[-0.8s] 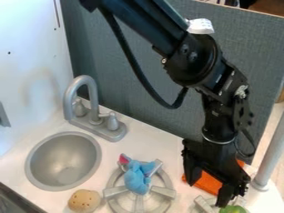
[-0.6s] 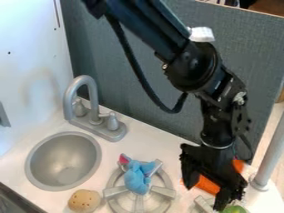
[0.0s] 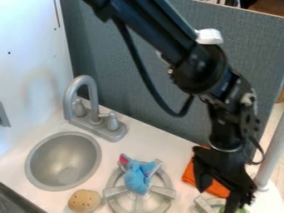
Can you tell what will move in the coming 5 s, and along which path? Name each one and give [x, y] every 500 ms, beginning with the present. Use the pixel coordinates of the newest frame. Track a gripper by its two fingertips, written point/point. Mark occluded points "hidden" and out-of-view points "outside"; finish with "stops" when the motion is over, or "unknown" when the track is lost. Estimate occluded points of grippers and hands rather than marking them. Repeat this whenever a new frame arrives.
green toy: [233, 211] [233, 211] [233, 211] [235, 211] [225, 211] [213, 211] [206, 211] hidden hidden hidden hidden
black robot gripper: [201, 192]/[229, 211] [213, 204]/[242, 211] [220, 211]/[249, 211] [225, 211]/[242, 211] [217, 211]/[228, 211] [205, 211]/[214, 211] [191, 211]/[198, 211] [172, 211]/[180, 211] [154, 211]/[161, 211] [154, 211]/[162, 211] [146, 211]/[168, 211]

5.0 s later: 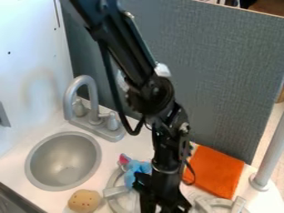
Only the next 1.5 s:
black robot gripper: [146, 211]/[168, 211] [119, 193]/[145, 205] [89, 182]/[116, 200] [62, 182]/[85, 199]

